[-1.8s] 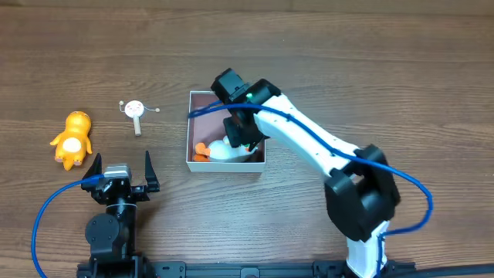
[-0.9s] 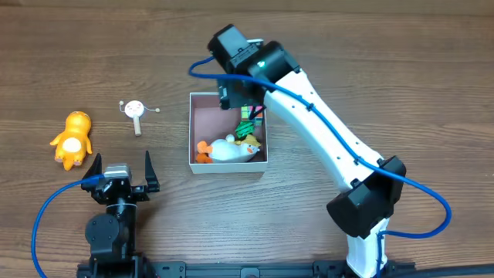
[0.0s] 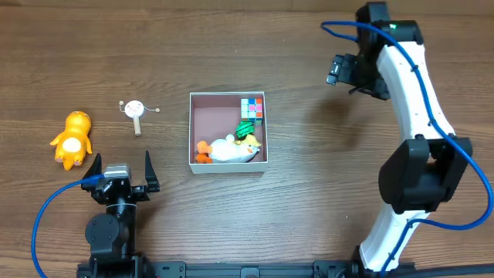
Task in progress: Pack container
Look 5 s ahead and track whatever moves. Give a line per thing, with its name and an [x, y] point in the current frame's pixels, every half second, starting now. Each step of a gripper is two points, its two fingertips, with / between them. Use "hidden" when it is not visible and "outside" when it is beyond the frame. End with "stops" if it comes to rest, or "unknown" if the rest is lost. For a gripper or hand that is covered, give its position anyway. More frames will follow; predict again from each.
orange toy figure: [73, 140] [73, 140] [73, 140] [73, 140] [73, 140] [73, 140] [73, 140] [74, 140] [86, 105] [150, 103] [216, 112]
robot's left gripper: [102, 155]/[146, 152] [102, 155]/[146, 152] [103, 154]/[147, 153] [111, 161]/[151, 156] [116, 142]/[156, 133] [71, 133]/[112, 121] [55, 139]/[98, 135] [54, 156]/[93, 148] [74, 132]/[86, 131] [185, 98]/[196, 103] [199, 110]/[218, 119]
robot's right gripper: [335, 83]/[371, 93] [354, 79]/[390, 91] [352, 86]/[388, 97] stops

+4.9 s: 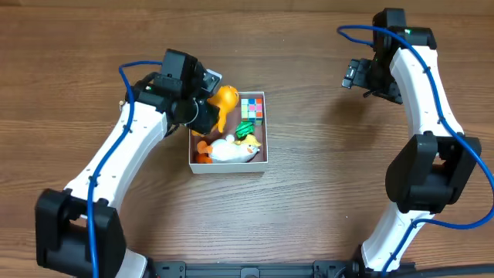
orange toy figure: [215, 110] [217, 121] stops
white rattle drum with wooden handle: [135, 114] [135, 114] [135, 114] [135, 114] [135, 114] [135, 114] [134, 114] [132, 115] [132, 115] [132, 116] [131, 103]
robot's left gripper: [201, 112]/[215, 119] [184, 91]/[219, 105] [104, 118]/[145, 111] [115, 133]/[149, 119] [118, 128]/[151, 116] [118, 130]/[151, 117] [132, 128]/[139, 125] [126, 118]/[139, 113] [130, 131]/[143, 125] [133, 129]/[140, 126] [133, 118]/[138, 116]

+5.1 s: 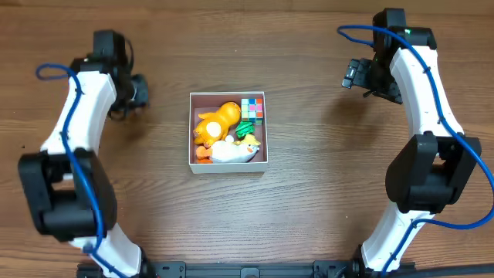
white rattle drum with wooden handle: [131, 94] [154, 106] [168, 113] [168, 113] [167, 113] [166, 112] [162, 105] [167, 81] [219, 106] [240, 124] [240, 129]
robot's left gripper: [135, 107]/[140, 105] [193, 86]/[205, 86] [143, 115]/[163, 110] [151, 119]/[172, 115] [148, 118]/[171, 119] [151, 117]/[174, 120] [163, 112]/[168, 113] [165, 87]/[167, 88] [230, 104]/[234, 106] [212, 100]/[248, 116] [104, 88]/[157, 81]

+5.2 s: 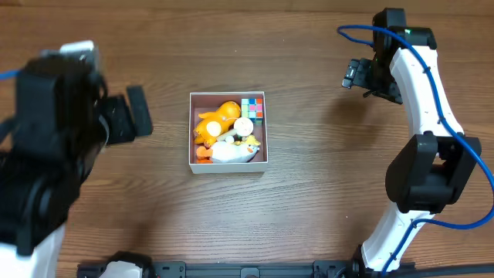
robot's left gripper: [86, 102]/[143, 92] [107, 191]/[158, 189] [160, 138]/[198, 160] [139, 151]/[180, 169] stops
robot's right gripper: [352, 87]/[388, 97] [352, 87]/[388, 97] [352, 87]/[388, 97] [352, 87]/[388, 97] [352, 87]/[388, 97] [353, 81]/[390, 92] [373, 105]/[417, 119] [355, 140]/[393, 143] [353, 149]/[394, 149] [336, 153]/[377, 147] [334, 155]/[375, 149]

